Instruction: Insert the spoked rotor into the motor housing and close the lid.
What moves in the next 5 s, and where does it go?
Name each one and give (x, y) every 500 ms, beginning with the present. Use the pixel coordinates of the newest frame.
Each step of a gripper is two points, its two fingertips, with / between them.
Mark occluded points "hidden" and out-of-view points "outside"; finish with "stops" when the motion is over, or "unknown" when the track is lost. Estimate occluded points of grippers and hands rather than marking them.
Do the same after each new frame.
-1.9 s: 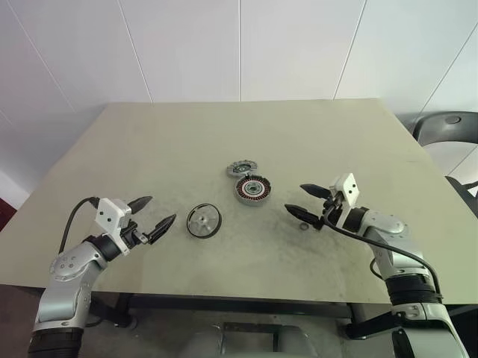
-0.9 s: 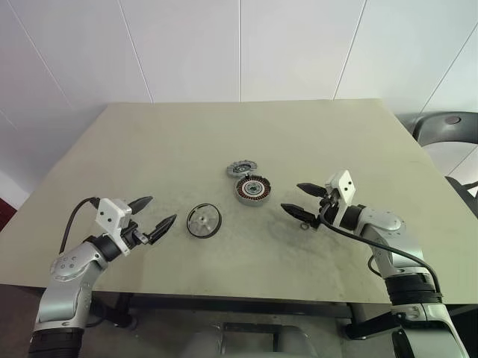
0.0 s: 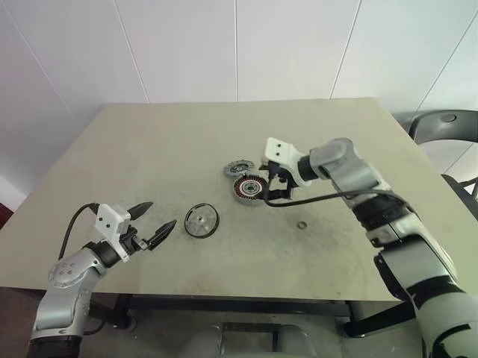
spoked rotor: (202, 221) (196, 220) (192, 220) stops
motor housing with copper coils: (250, 189) (245, 189) (240, 189) (237, 191) (237, 194) (236, 197) (235, 198) (235, 197) (235, 197) (235, 197) (238, 202)
round grey motor lid: (239, 169) (233, 169) (228, 169) (219, 173) (217, 177) (216, 178) (216, 178) (216, 178) (215, 178) (216, 178) (217, 184)
small metal ring: (302, 225) (295, 222) (289, 220) stops
right gripper: (258, 168)/(253, 196) (237, 180)/(247, 207) (229, 183)/(244, 209) (228, 186)/(242, 203) (232, 189)/(248, 203) (236, 195)/(254, 212) (233, 195)/(238, 209) (224, 194)/(235, 213) (226, 195)/(239, 216) (227, 196)/(239, 215) (230, 201)/(240, 219)

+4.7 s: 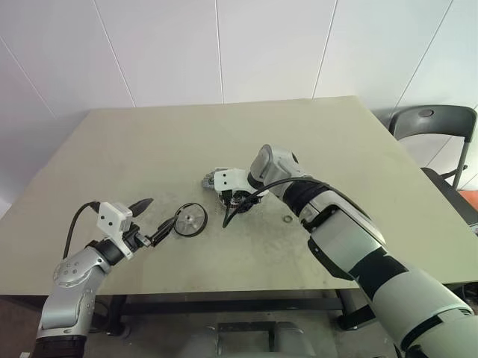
motor housing with copper coils: (236, 197) (239, 205) (241, 214) (243, 221) (243, 225) (242, 229) stops
round grey motor lid: (217, 178) (217, 187) (218, 196) (220, 204) (223, 204) (226, 204) stops
small metal ring: (287, 219) (287, 219) (287, 219) (287, 219) hidden hidden hidden (295, 222) (294, 222) (289, 222) (263, 220)
left gripper: (153, 198)/(178, 216) (153, 198)/(178, 216) (154, 198)/(179, 216) (154, 198)/(179, 216) (154, 201)/(179, 219) (154, 204)/(179, 222) (155, 206)/(179, 224) (155, 206)/(179, 224) (155, 204)/(179, 223) (158, 205)/(181, 224) (169, 217)/(187, 242)
right gripper: (228, 196)/(239, 213) (232, 204)/(241, 223) (235, 212)/(243, 233) (238, 219)/(244, 242) (253, 210)/(253, 232) (269, 200)/(262, 222) (284, 195)/(273, 217) (295, 204)/(284, 225) (295, 211)/(287, 230) (285, 218)/(283, 226) (259, 215)/(260, 224)

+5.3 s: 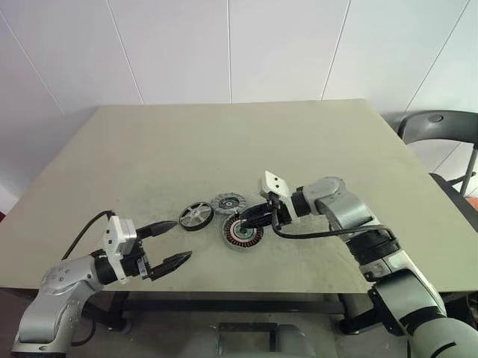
left gripper: (178, 222)/(192, 251) (178, 224)/(192, 254) (179, 226)/(193, 256) (181, 221)/(197, 251) (180, 222)/(196, 252) (179, 224)/(195, 253) (178, 224)/(194, 251) (177, 222)/(188, 243) (176, 218)/(178, 234) (182, 209)/(178, 225) (191, 205)/(185, 222)
right gripper: (239, 217)/(241, 226) (237, 220)/(238, 229) (235, 223)/(236, 231) (237, 221)/(238, 234) (237, 211)/(236, 234) (239, 211)/(237, 221) (240, 223)/(240, 229) (243, 215)/(245, 227) (250, 201)/(252, 224) (252, 193)/(254, 222) (252, 191)/(254, 220)

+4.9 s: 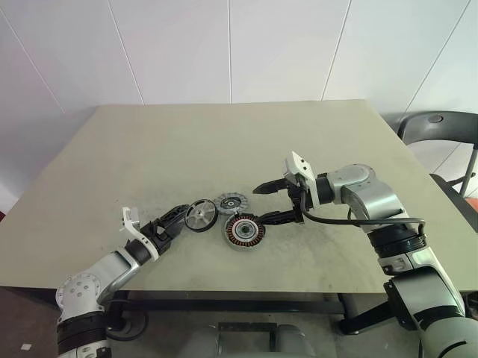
spoked rotor: (201, 216) (202, 213) (203, 211) (202, 209) (201, 206) (192, 206) (188, 201) (240, 194) (249, 205) (248, 211) (247, 217)
round grey motor lid: (231, 204) (230, 203) (230, 203) (230, 203) (229, 204) (224, 205) (220, 208) stops
left gripper: (189, 205)/(184, 222) (196, 205)/(190, 222) (202, 203)/(195, 222) (201, 201)/(196, 219) (196, 204)/(196, 215) (189, 202)/(189, 211) (188, 192)/(187, 201) (240, 186)/(237, 196) (250, 196)/(246, 206) (254, 199)/(249, 211) (258, 201)/(252, 216)
right gripper: (252, 192)/(254, 221) (251, 190)/(253, 219) (250, 188)/(252, 217) (250, 188)/(252, 217) (250, 187)/(251, 216) (249, 187)/(250, 216) (249, 186)/(249, 215) (267, 179)/(264, 207) (289, 185)/(285, 212) (286, 186)/(282, 213) (283, 187)/(279, 214)

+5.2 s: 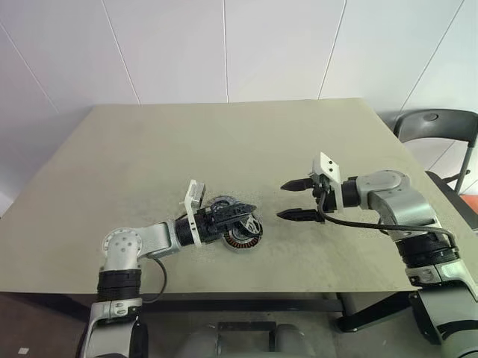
spoked rotor: (246, 219) (244, 219) (239, 211) (233, 204) (229, 212) (222, 217) (234, 212) (245, 208) (254, 204) stops
round grey motor lid: (220, 208) (219, 208) hidden hidden hidden hidden hidden hidden (210, 212) stops
left gripper: (256, 207)/(249, 219) (260, 212)/(250, 220) (246, 192)/(240, 207) (238, 175)/(238, 194) (237, 185)/(235, 204) (224, 197)/(222, 213) (240, 190)/(233, 206) (256, 184)/(244, 200) (269, 179)/(253, 195) (227, 187)/(217, 200) (197, 202)/(198, 211)
right gripper: (280, 188)/(276, 215) (276, 186)/(273, 213) (276, 186)/(273, 213) (275, 186)/(272, 213) (275, 186)/(271, 213) (273, 185)/(270, 213) (272, 185)/(268, 213) (270, 186)/(267, 213) (269, 187)/(265, 214) (274, 192)/(267, 212) (273, 197)/(269, 209)

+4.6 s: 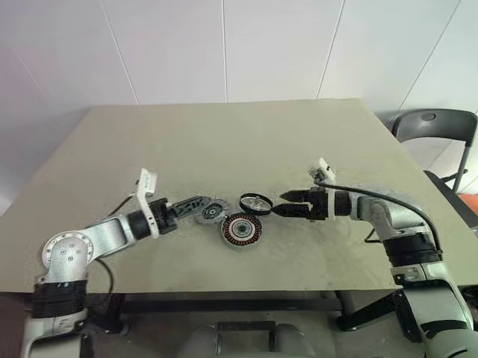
spoked rotor: (256, 204) (254, 203) (252, 202) (249, 193) (242, 187) (226, 189) (225, 190) (226, 192) (225, 193) (223, 192) (223, 186)
left gripper: (211, 198)/(204, 207) (193, 203)/(196, 213) (176, 207)/(189, 219) (165, 208)/(184, 220) (171, 204)/(186, 213) (200, 197)/(195, 206) (207, 201)/(205, 208) (207, 194)/(226, 215) (218, 198)/(226, 208) (214, 199)/(220, 204) (213, 192)/(219, 198)
right gripper: (279, 196)/(270, 210) (272, 198)/(268, 209) (264, 199)/(266, 208) (260, 195)/(263, 201) (251, 179)/(254, 184) (232, 172)/(234, 178) (231, 172)/(233, 178) (231, 175)/(233, 181) (232, 176)/(234, 182) (236, 180)/(233, 188) (245, 177)/(236, 203)

